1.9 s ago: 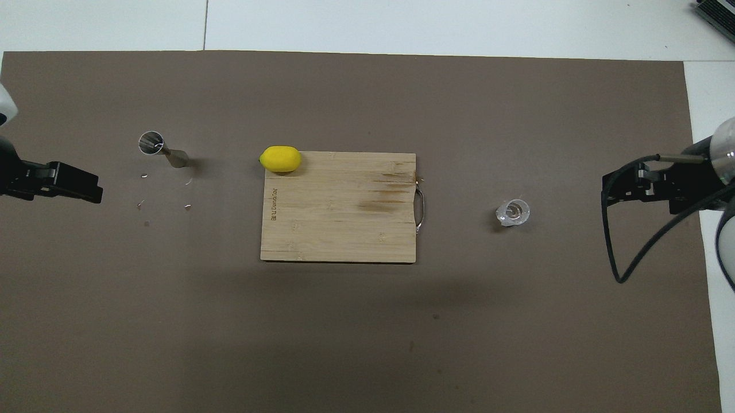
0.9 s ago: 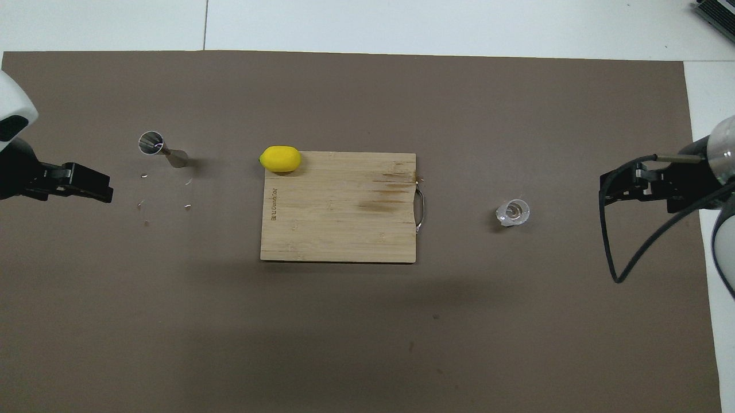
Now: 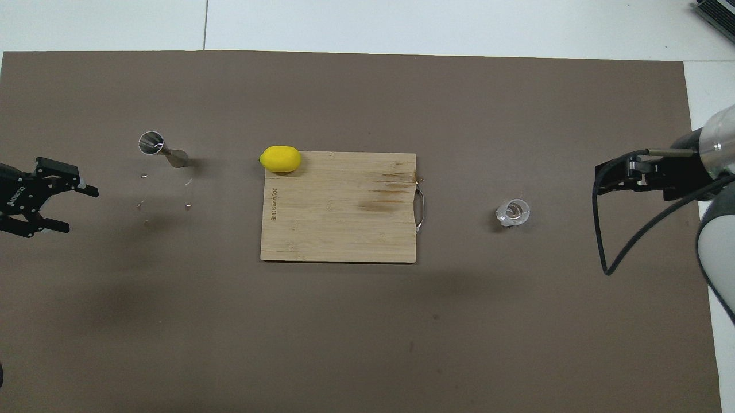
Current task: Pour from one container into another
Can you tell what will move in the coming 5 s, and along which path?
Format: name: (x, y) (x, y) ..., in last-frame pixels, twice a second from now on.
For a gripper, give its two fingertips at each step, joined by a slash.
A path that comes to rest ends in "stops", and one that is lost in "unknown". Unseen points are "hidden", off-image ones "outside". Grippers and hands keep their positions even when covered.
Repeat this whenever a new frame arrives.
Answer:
metal jigger: (163, 149) (163, 149) (163, 149) (163, 149) (163, 149) (163, 149) (163, 149) (163, 149) (165, 145) (184, 127) (260, 124)
robot's left gripper: (94, 193)/(66, 226) (92, 173)/(92, 219) (90, 151)/(108, 189) (116, 138)/(136, 173) (128, 129)/(151, 162) (133, 128)/(156, 160) (140, 128)/(162, 159) (142, 128)/(162, 155) (148, 131)/(160, 148) (163, 111)/(176, 130) (251, 105)/(260, 129)

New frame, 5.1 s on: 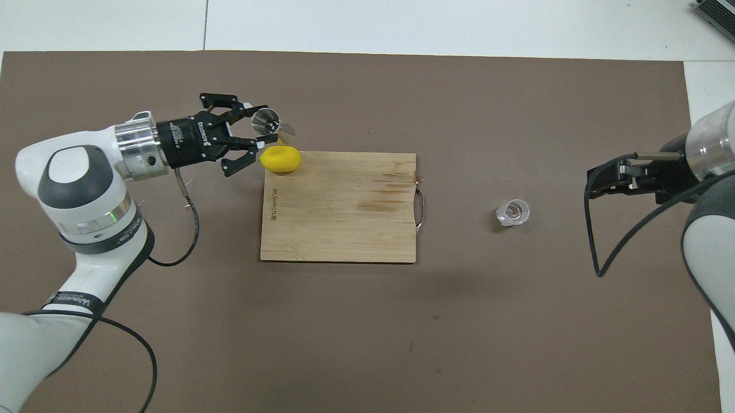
metal jigger: (272, 124) (335, 142) (376, 165) (390, 177) (397, 184) stops
robot's left gripper: (268, 108)/(276, 133) (333, 124)/(342, 148) (374, 148)/(385, 169) (388, 160)/(399, 181) (401, 170)/(412, 191) (399, 170)/(409, 191) (395, 169)/(407, 192) (390, 155)/(411, 195) (366, 132)/(380, 181) (281, 117)/(285, 170) (178, 100)/(182, 155)
robot's right gripper: (656, 197)/(593, 192) (657, 197)/(593, 192) (661, 194)/(599, 178) (633, 188)/(583, 157) (600, 192)/(574, 147) (573, 209)/(558, 166) (564, 223)/(556, 181) (549, 228)/(543, 188) (535, 230)/(530, 191) (523, 231)/(520, 193) (516, 233)/(515, 195)

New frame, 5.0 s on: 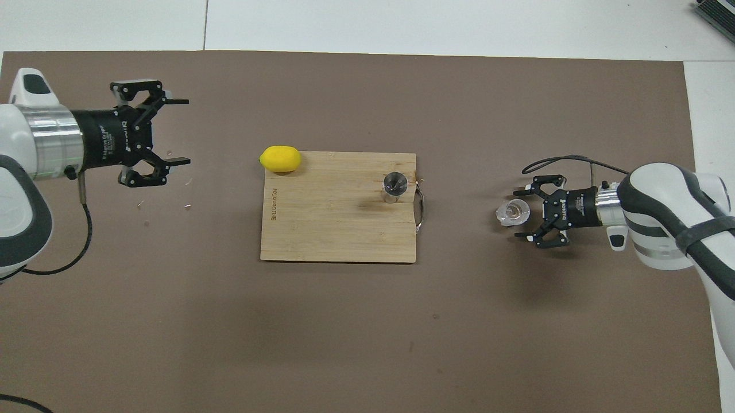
small clear glass: (512, 213) (512, 213) (512, 213) (502, 203) (490, 191) (476, 178) (450, 166) (436, 166) (428, 163) (418, 171) (413, 176)
robot's left gripper: (177, 99)/(181, 155) (121, 117)/(109, 168) (108, 153)/(66, 183) (98, 184)/(41, 193) (93, 194)/(31, 198) (89, 197)/(25, 201) (86, 187)/(22, 192) stops
robot's right gripper: (516, 233)/(515, 195) (512, 234)/(512, 198) (505, 229)/(505, 197) (505, 222)/(505, 201) (504, 213)/(505, 191) (465, 191)/(468, 168) (443, 180)/(447, 157) (435, 180)/(436, 157) (426, 176)/(427, 152) (419, 181)/(418, 157) (420, 186)/(417, 162)

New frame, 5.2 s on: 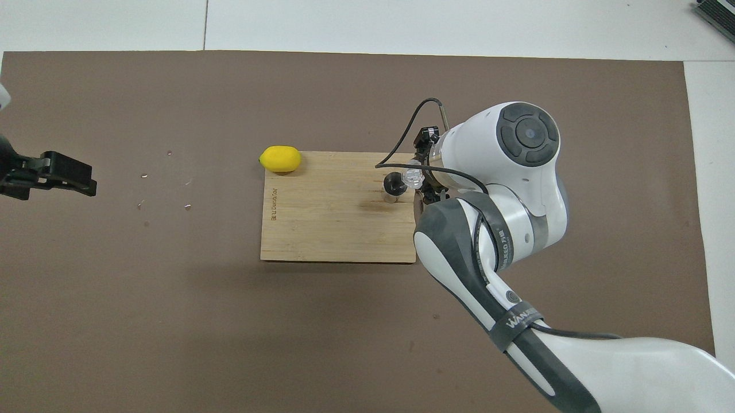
small clear glass: (413, 177) (410, 178) (409, 179) (410, 179) (410, 179) (411, 178) (414, 176) (423, 170) (451, 164) (500, 170) (539, 193)
robot's right gripper: (420, 186)/(416, 162) (420, 185)/(415, 161) (420, 186)/(413, 163) (420, 189)/(412, 166) (422, 189)/(414, 166) (423, 185)/(415, 162) (422, 185)/(416, 161) (425, 183)/(421, 158) (446, 174)/(444, 150) (493, 185)/(492, 162) (541, 207)/(539, 185)

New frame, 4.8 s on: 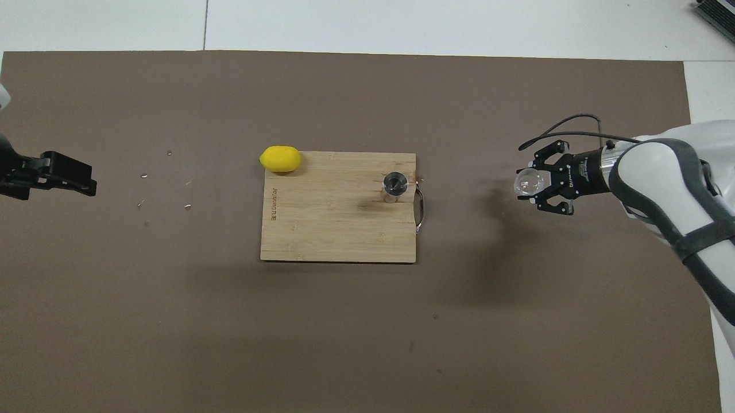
small clear glass: (529, 182) (554, 207) (558, 220) (557, 223) (557, 223) (557, 223) (557, 223) hidden (557, 223) stops
robot's right gripper: (521, 196)/(519, 174) (559, 223)/(556, 201) (550, 230)/(547, 209) (560, 240)/(556, 201) (594, 245)/(586, 205) (599, 249)/(575, 212) (571, 255)/(533, 228) (548, 232)/(503, 218) (606, 191)/(553, 180) (656, 186)/(598, 172) (674, 192)/(614, 177)

